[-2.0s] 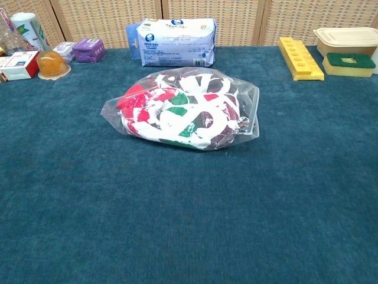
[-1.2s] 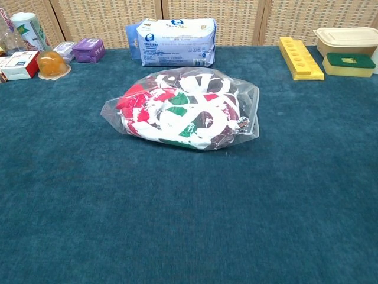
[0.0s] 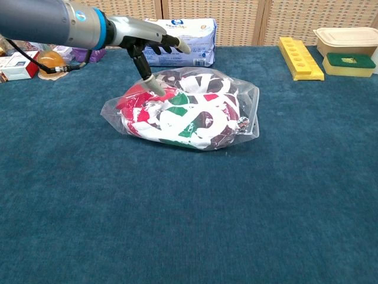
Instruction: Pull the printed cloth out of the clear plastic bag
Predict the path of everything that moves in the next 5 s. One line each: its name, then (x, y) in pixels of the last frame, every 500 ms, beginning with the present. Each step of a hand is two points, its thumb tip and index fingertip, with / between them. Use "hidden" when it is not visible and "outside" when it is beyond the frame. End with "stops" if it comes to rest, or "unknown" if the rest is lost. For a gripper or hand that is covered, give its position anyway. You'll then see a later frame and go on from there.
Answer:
clear plastic bag: (183, 109) (193, 110) (209, 107) (222, 85) (223, 47) (206, 54) (229, 65) (252, 66) (256, 67) (253, 71) (249, 72)
red, green and white printed cloth: (181, 110) (187, 111) (205, 110) (218, 89) (214, 47) (192, 56) (213, 65) (235, 67) (247, 67) (245, 72) (239, 72)
left robot hand: (164, 94)/(190, 52) (203, 110)/(219, 71) (223, 105)/(226, 73) (235, 79)/(233, 46) (224, 30)/(222, 0) (197, 39)/(198, 0) (216, 52)/(219, 4) (241, 51)/(242, 4) (257, 53)/(257, 4) (262, 58)/(260, 9) (252, 57)/(250, 8)
right robot hand: outside outside outside outside outside outside (377, 62)/(369, 13) (352, 72)/(330, 25) (339, 77)/(322, 28) (324, 78)/(315, 33) (329, 64)/(315, 23)

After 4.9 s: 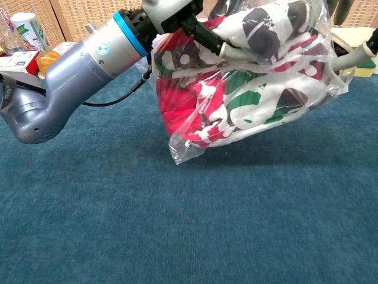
clear plastic bag: (250, 72) (245, 70) (249, 69) (249, 64) (237, 63) (234, 66) (236, 67) (243, 76) (237, 80) (251, 105) (254, 110)
red, green and white printed cloth: (241, 72) (230, 71) (238, 70) (237, 65) (227, 64) (226, 67) (227, 69) (232, 79) (229, 86) (245, 110) (250, 114)
left robot hand: (256, 58)/(254, 8) (236, 54)/(235, 6) (246, 52)/(246, 4) (249, 42)/(253, 0) (253, 38)/(257, 0) (253, 43)/(257, 2) (253, 43)/(257, 3) (243, 53)/(245, 8) (233, 60)/(239, 11) (216, 98)/(247, 25) (153, 69)/(176, 0)
right robot hand: (326, 66)/(313, 25) (339, 54)/(322, 13) (320, 62)/(307, 22) (317, 69)/(309, 31) (304, 85)/(295, 47) (291, 79)/(288, 51) (287, 73)/(286, 50) (286, 78)/(286, 58) (286, 84)/(286, 66) (287, 96)/(286, 81) (295, 102)/(294, 86)

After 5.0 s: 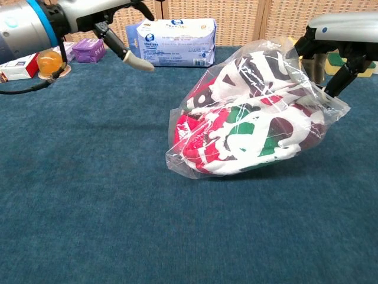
clear plastic bag: (254, 110) (255, 109) (255, 110) (256, 112) (259, 113) (263, 115) (263, 117) (250, 111) (202, 102) (131, 109) (94, 122)
red, green and white printed cloth: (250, 114) (250, 113) (250, 114) (252, 116) (255, 117) (259, 118) (261, 119) (249, 112) (232, 101) (274, 106) (312, 113)
left robot hand: (153, 69)/(176, 0) (105, 98)/(137, 43) (112, 108)/(141, 66) (150, 118)/(175, 83) (181, 125)/(201, 95) (192, 125)/(208, 101) (196, 124)/(207, 106) (177, 106)/(182, 97) (120, 84)/(120, 79) (56, 69)/(53, 65) (27, 85)/(25, 80)
right robot hand: (295, 102)/(294, 86) (296, 100)/(294, 83) (295, 103)/(293, 87) (297, 105)/(295, 89) (302, 107)/(299, 92) (308, 107)/(305, 93) (311, 108)/(308, 94) (306, 106)/(303, 88) (307, 97)/(310, 77) (342, 78)/(350, 60) (377, 72)/(377, 56)

